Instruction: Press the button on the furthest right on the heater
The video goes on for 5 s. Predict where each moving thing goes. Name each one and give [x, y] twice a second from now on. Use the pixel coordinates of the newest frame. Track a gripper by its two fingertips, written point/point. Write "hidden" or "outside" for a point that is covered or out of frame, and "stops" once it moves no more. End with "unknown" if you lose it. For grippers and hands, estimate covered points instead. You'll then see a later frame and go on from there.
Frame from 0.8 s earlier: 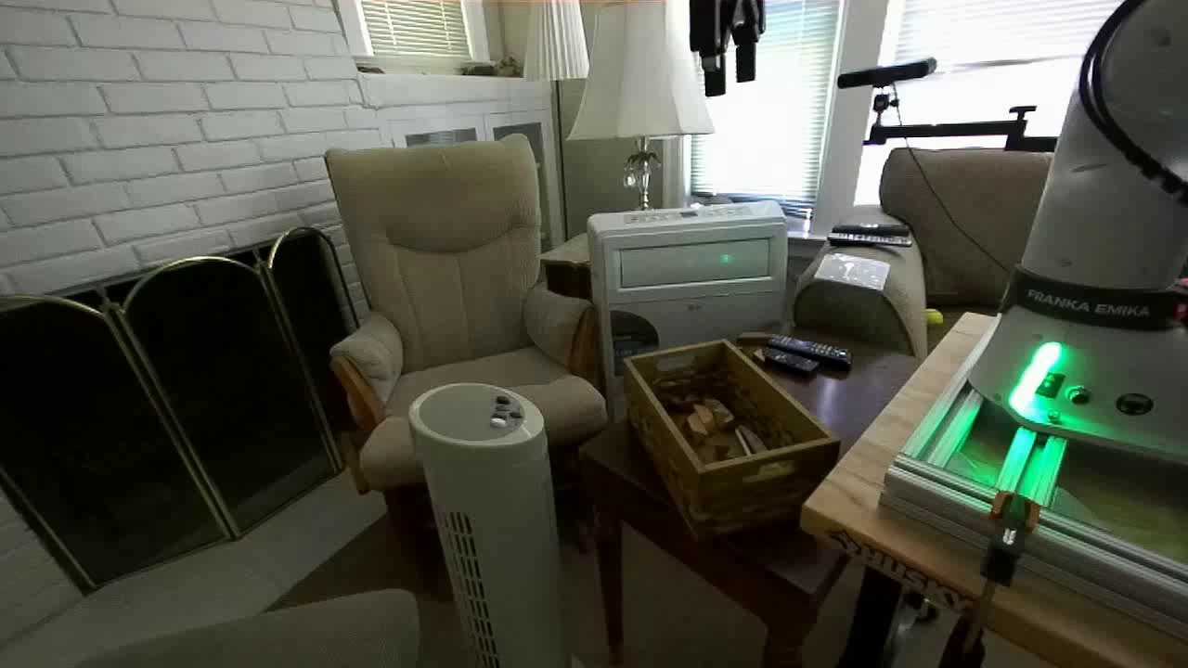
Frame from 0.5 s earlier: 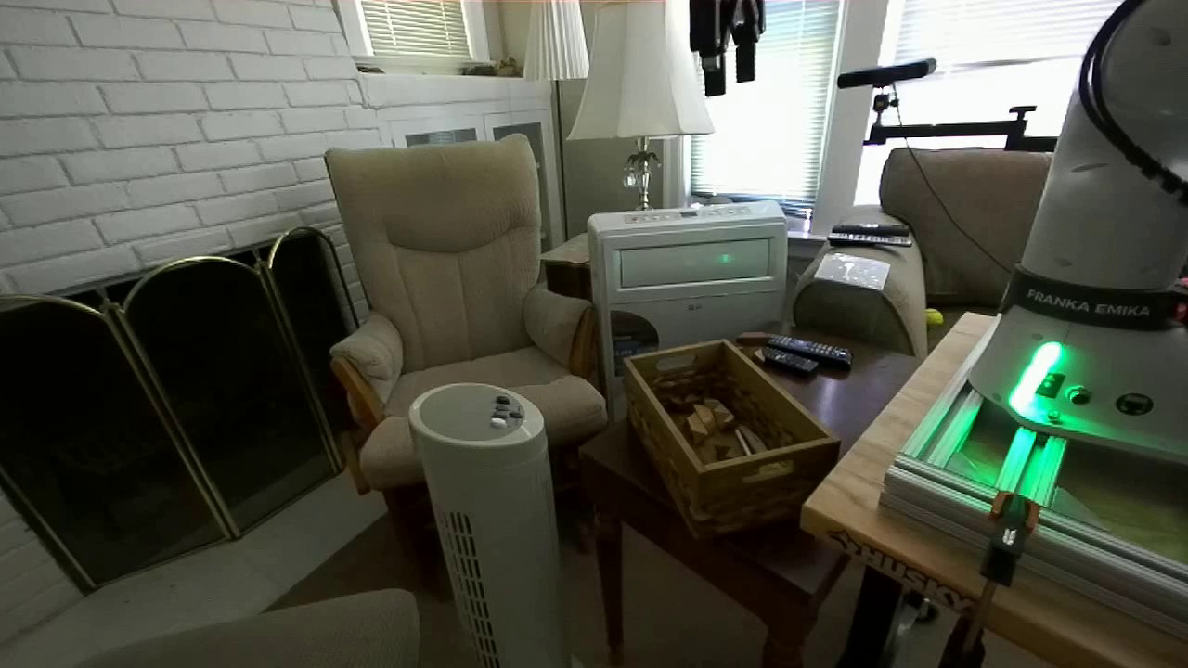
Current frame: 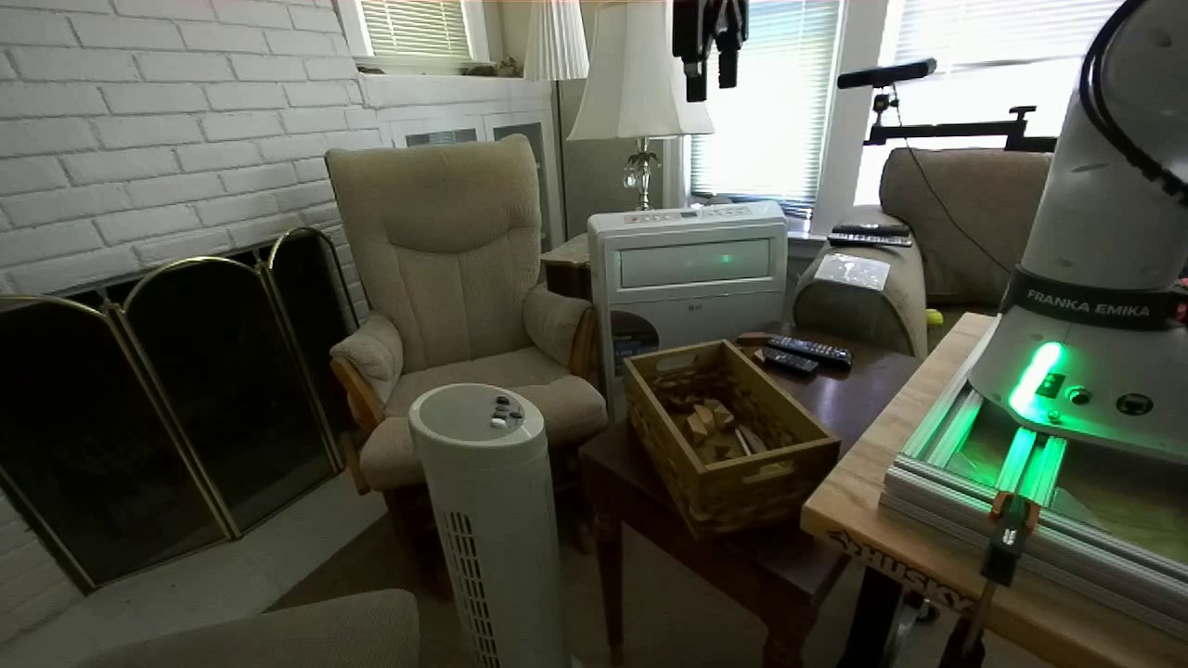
gripper: [724, 86]/[695, 100] [639, 113]/[610, 127] [553, 152]/[527, 166] [524, 212]/[509, 230] [521, 239]/[510, 257] [527, 248]/[516, 267] [524, 296]/[519, 306] [503, 338]/[503, 338] [495, 370]/[495, 370] [498, 388]/[498, 388] [496, 394]/[496, 394]

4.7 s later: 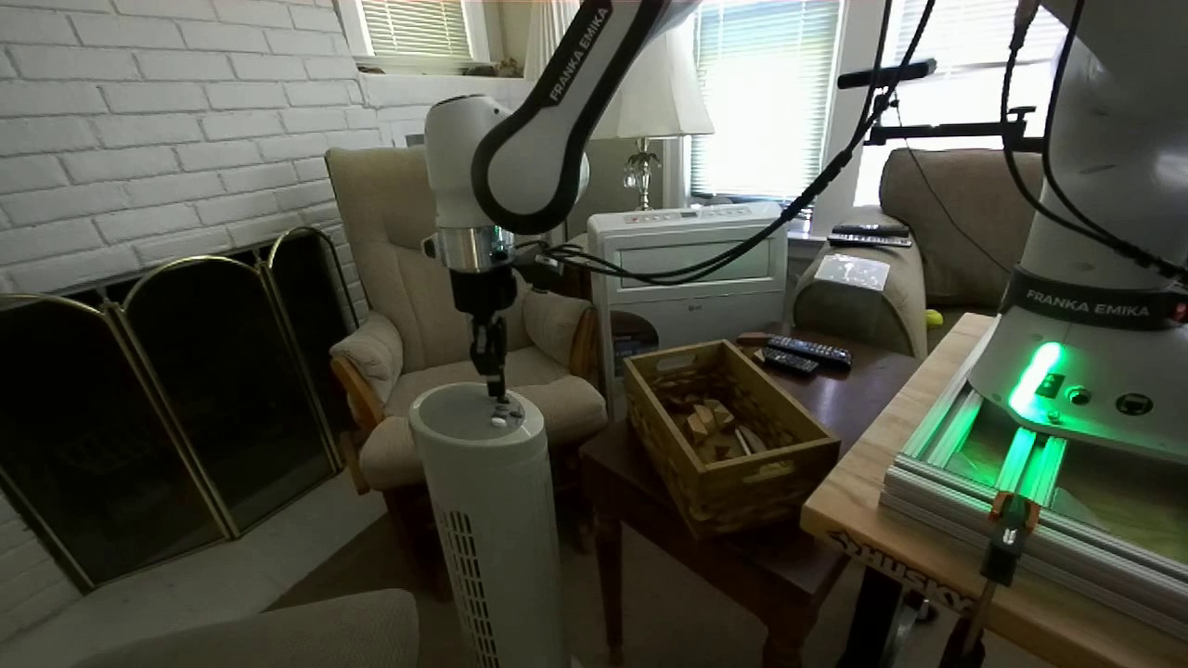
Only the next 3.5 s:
gripper: [498, 393]/[498, 393] [496, 394]/[496, 395] [494, 401]/[494, 401] [488, 405]/[488, 405] [500, 375]/[497, 386] [529, 308]/[520, 334] [567, 271]/[556, 298] [580, 263]/[567, 289]

